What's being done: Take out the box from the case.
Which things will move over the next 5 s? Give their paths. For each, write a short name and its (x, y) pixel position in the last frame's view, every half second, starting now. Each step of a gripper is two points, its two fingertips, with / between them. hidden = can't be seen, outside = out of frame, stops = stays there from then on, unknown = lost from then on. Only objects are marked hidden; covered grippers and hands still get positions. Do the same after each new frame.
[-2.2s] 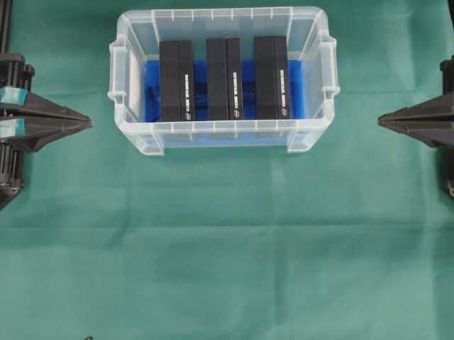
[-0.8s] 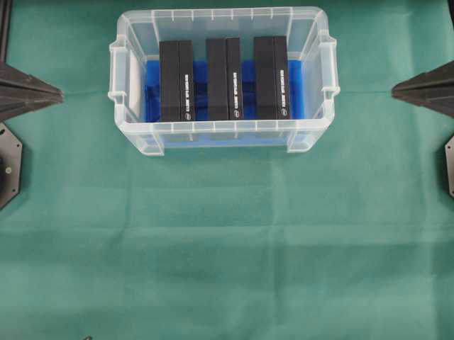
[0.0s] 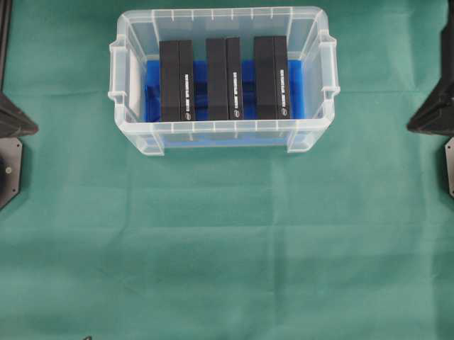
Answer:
right gripper: (407, 125)/(409, 130) outside outside outside (407, 86)/(453, 79) (406, 51)/(453, 47) (403, 51)/(453, 48) (411, 61)/(453, 57) (411, 61)/(453, 58) (402, 62)/(453, 58) (360, 61)/(427, 54)

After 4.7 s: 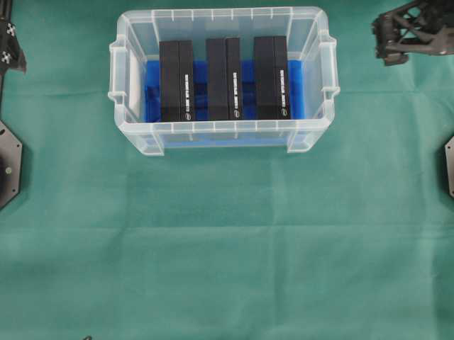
right gripper: (397, 62)/(453, 58) (336, 60)/(409, 51) (281, 63)/(361, 51) (230, 68)/(310, 55) (212, 71)/(291, 58) (201, 75)/(279, 61) (192, 77)/(270, 64) (192, 77)/(270, 64) (192, 78)/(269, 65) (193, 82)/(268, 69) (197, 89)/(269, 75)

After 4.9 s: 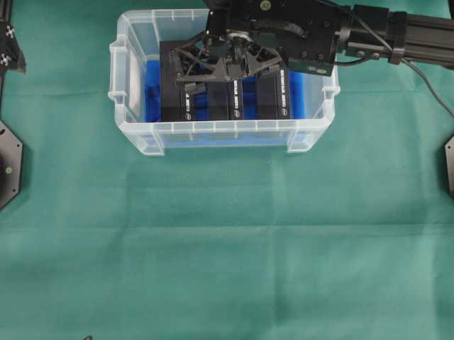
black camera box: (224, 81) (224, 81) (224, 81) (224, 81) (224, 81) (229, 82) (229, 79) (230, 73) (235, 62) (240, 52) (241, 52)
right gripper: (196, 89)/(269, 75) (199, 90)/(269, 76) (201, 91)/(269, 78) (200, 95)/(265, 81) (199, 96)/(263, 84) (211, 95)/(254, 88) (208, 87)/(253, 80) (208, 73)/(255, 67) (211, 53)/(262, 48) (215, 37)/(267, 33) (216, 35)/(268, 32)

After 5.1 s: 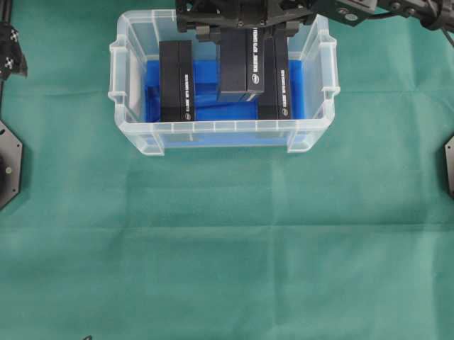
black camera box: (241, 52) (239, 52) (239, 52) (238, 52) (236, 75) (236, 145) (234, 180) (232, 216) (234, 232) (234, 233) (232, 227)
right gripper: (216, 35)/(268, 32) (215, 35)/(267, 31) (215, 35)/(266, 31) (214, 35)/(266, 31) (211, 65)/(264, 60) (210, 142)/(264, 135) (209, 185)/(262, 177) (207, 228)/(260, 219) (212, 243)/(258, 235) (215, 244)/(257, 237) (209, 245)/(264, 235)

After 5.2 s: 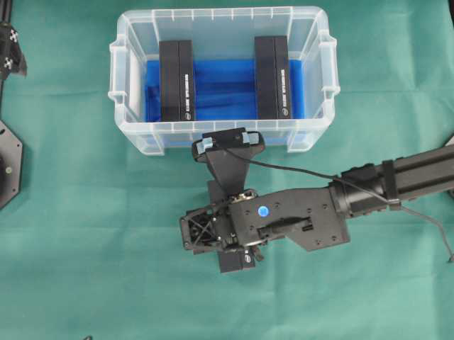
left gripper: outside outside outside outside outside outside outside outside (74, 62)/(0, 57) (152, 59)/(68, 54) (188, 61)/(102, 54)
right gripper: (206, 245)/(267, 234) (202, 236)/(275, 227) (203, 224)/(284, 217) (243, 235)/(326, 231) (367, 237)/(444, 244) (396, 164)/(453, 161) (408, 77)/(453, 73) (412, 66)/(453, 62) stops

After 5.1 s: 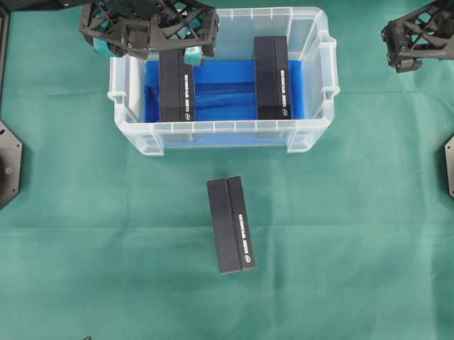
left gripper: (192, 61)/(106, 54) (191, 64)/(105, 56) (190, 65)/(104, 58) (192, 66)/(105, 59) (194, 69)/(109, 62) (196, 75)/(114, 69) (198, 84)/(120, 78) (199, 90)/(126, 86) (201, 97)/(132, 95) (202, 95)/(137, 95) (202, 92)/(143, 93)
right gripper: (409, 67)/(453, 64) (408, 69)/(453, 66) (408, 70)/(453, 67) (408, 70)/(453, 67) (407, 71)/(453, 68) (407, 72)/(453, 68) (407, 73)/(453, 69) (405, 74)/(453, 70) (403, 75)/(453, 71) (401, 75)/(453, 71) (399, 74)/(453, 70)

